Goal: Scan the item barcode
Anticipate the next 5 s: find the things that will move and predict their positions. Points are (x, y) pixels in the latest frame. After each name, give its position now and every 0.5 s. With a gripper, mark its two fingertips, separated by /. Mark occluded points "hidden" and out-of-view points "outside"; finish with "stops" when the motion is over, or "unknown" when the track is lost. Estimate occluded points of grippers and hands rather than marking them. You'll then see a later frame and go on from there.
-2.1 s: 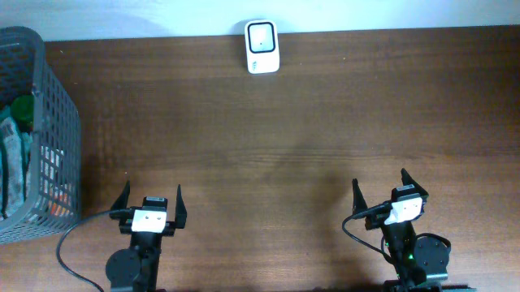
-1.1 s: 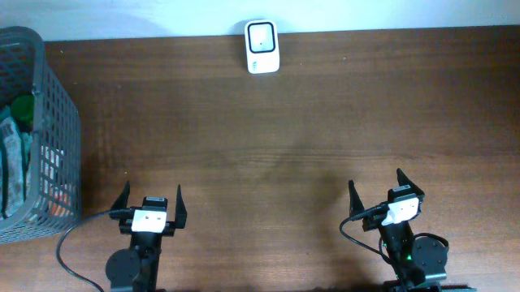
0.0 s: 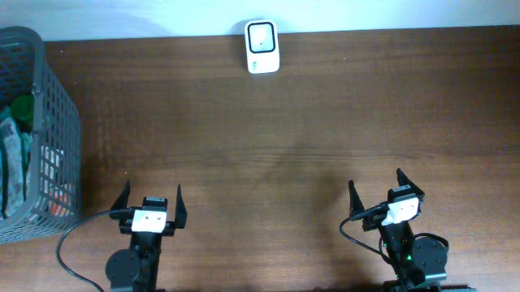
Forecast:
green and white flat package: (10, 166) (10, 166) (10, 166) (10, 166) (10, 166) (10, 166) (10, 166) (10, 166) (8, 166) (9, 146) (23, 80)
robot's left gripper: (130, 183)/(176, 187) (129, 181)/(175, 185) (121, 139)/(172, 151) (144, 86)/(186, 99) outside/(60, 38) outside outside/(20, 148) outside/(30, 155) outside/(10, 169) (1, 180)/(1, 180) outside

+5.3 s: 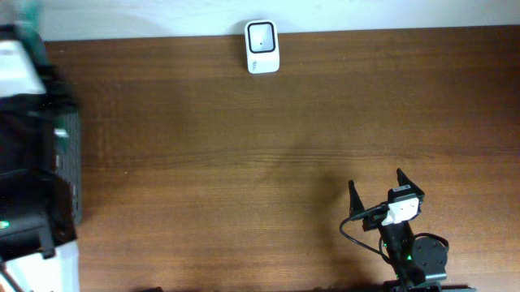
green and white flat package: (32, 36) (211, 107) (258, 141) (256, 151) (254, 154) stops
white tube with gold cap: hidden (42, 171) (42, 171) (42, 171) (42, 171) (42, 171) (42, 171) (42, 171) (42, 171) (41, 171) (4, 167)
robot's left gripper: (37, 45)/(37, 45) (210, 111)/(210, 111) (252, 136)/(252, 136) (256, 150)/(263, 145) (258, 86)/(300, 84) outside outside outside/(23, 169) (26, 192)/(47, 179) (42, 186)/(45, 183) outside

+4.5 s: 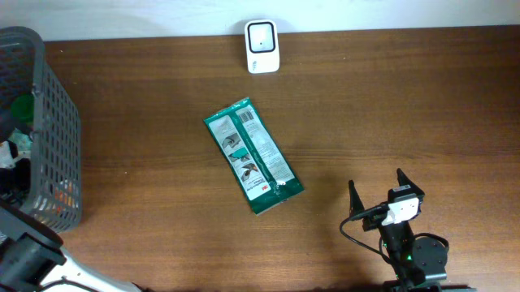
green and white flat package: (254, 156) (254, 156) (254, 156) (254, 156) (270, 153) (284, 151) stops
white tube with gold cap: (41, 171) (2, 166) (101, 161) (200, 155) (246, 156) (258, 158) (240, 159) (232, 159) stops
robot's left gripper: (42, 185)/(45, 183) outside (108, 69)/(113, 68) (206, 136)/(209, 134) (238, 154)/(241, 153) (272, 154)/(275, 153) (229, 143)/(263, 136) (29, 46)/(84, 29) outside (29, 198)/(49, 174) (51, 200)/(67, 183)

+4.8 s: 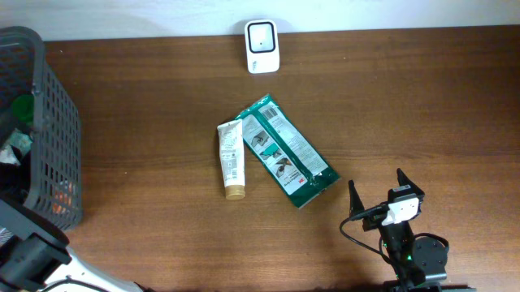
white tube with gold cap: (232, 159) (232, 159) (232, 159) (232, 159) (241, 159) (255, 158) stops
small orange pack: (63, 196) (60, 199) (102, 178) (155, 150) (201, 150) (238, 163) (232, 163) stops
robot's left gripper: (43, 199)/(63, 179) (61, 191)/(61, 191) outside (120, 96)/(120, 96) (197, 152)/(197, 152) (236, 149)/(236, 149) (189, 144)/(228, 133) outside outside/(15, 118) (11, 150)/(45, 145) (12, 143)/(12, 143)

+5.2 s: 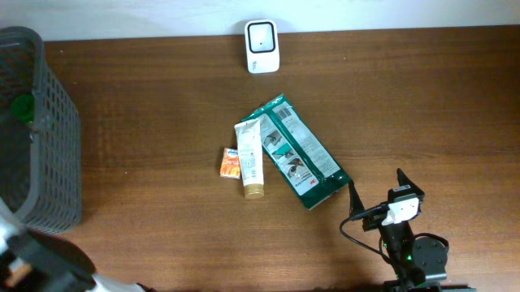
light teal pouch: hidden (158, 96) (200, 152) (208, 163) stops
jar with green lid: (25, 111) (25, 111) (25, 111) hidden (25, 111) (25, 111) (25, 111) (25, 115) hidden (128, 65) (187, 90)
robot's left gripper: outside (162, 85)/(162, 85) (196, 151)/(213, 147) (32, 31)/(82, 7) outside/(8, 90) (9, 117)/(43, 98) (14, 116)/(41, 103) (17, 120)/(38, 108) outside (94, 49)/(126, 46) (171, 71)/(196, 71)

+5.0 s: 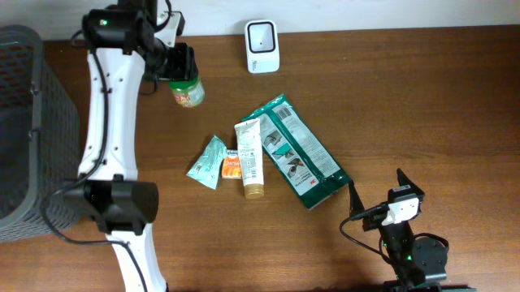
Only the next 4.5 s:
jar with green lid: (187, 90) (205, 114) stops
robot's left gripper: (171, 71)/(196, 71) (196, 109)/(218, 108) (189, 113)/(223, 110) (86, 74)/(138, 76) (53, 114)/(101, 102) (61, 100)/(108, 99) (45, 114)/(94, 116) (78, 97)/(120, 99) (110, 92)/(149, 90) (110, 92)/(149, 90)

